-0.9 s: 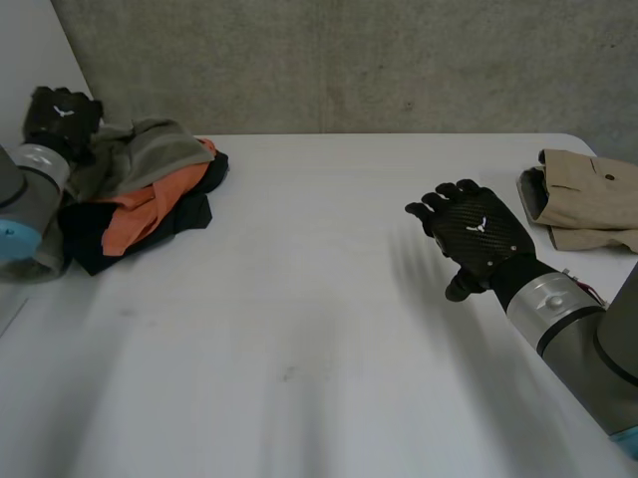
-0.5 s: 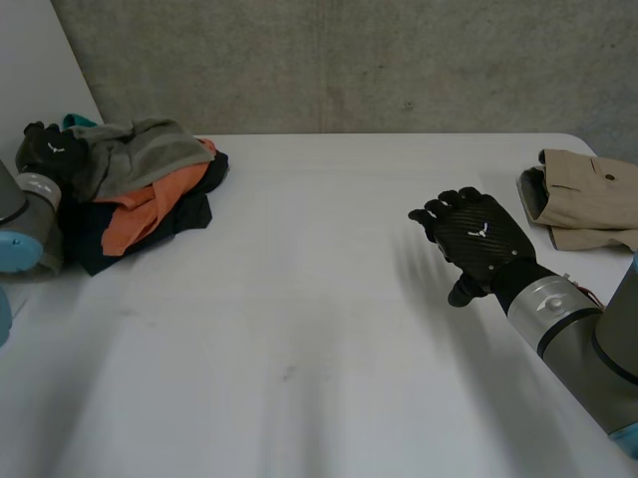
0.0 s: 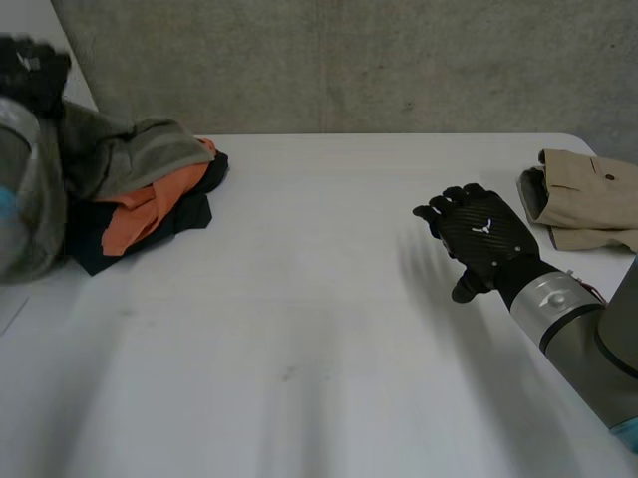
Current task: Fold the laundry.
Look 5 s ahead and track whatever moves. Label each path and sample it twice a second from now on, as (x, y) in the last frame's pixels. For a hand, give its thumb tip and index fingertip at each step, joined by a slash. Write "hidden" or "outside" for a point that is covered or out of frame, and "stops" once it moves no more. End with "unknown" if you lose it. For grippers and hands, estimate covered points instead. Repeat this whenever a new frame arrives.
grey towel: (82, 175) (197, 167) (241, 220) (285, 273) (311, 271) (336, 269) (356, 268) (353, 267) (349, 266) (349, 269) (362, 280)
left robot hand: (57, 114)/(66, 84) (212, 14)/(228, 2) (204, 128)/(225, 96) (195, 243)/(221, 189) (199, 225)/(226, 172) (202, 207)/(231, 154) (205, 197)/(235, 146) (206, 218)/(234, 177) (207, 239)/(233, 207) (146, 243)/(171, 219) (163, 290)/(194, 249)
right robot hand: (458, 298)/(414, 211) (467, 281)/(427, 193) (427, 329)/(387, 239) (388, 377)/(348, 284) (429, 332)/(393, 244) (471, 287)/(438, 205) (504, 254)/(475, 180) (502, 271)/(477, 215) (500, 288)/(480, 249) (574, 251)/(554, 224) (578, 260)/(559, 239)

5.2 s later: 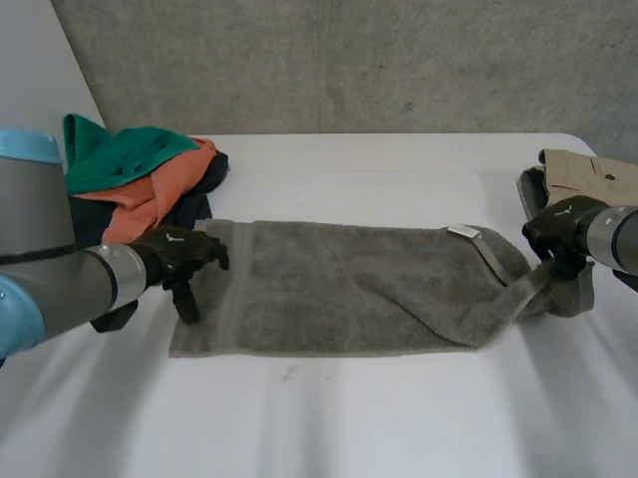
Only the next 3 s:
grey towel: (371, 287) (371, 287) (375, 283) (378, 276) (376, 272) (374, 278) (371, 284)
left robot hand: (190, 320)/(225, 267) (223, 355)/(253, 298) (217, 318)/(233, 293) (199, 287)/(215, 268) (180, 251)/(201, 231) (181, 296)/(203, 275) (182, 342)/(205, 319)
right robot hand: (561, 276)/(542, 256) (558, 275)/(541, 253) (565, 281)/(546, 259) (584, 273)/(563, 252) (581, 255)/(556, 235) (596, 295)/(569, 275) (611, 335)/(582, 316)

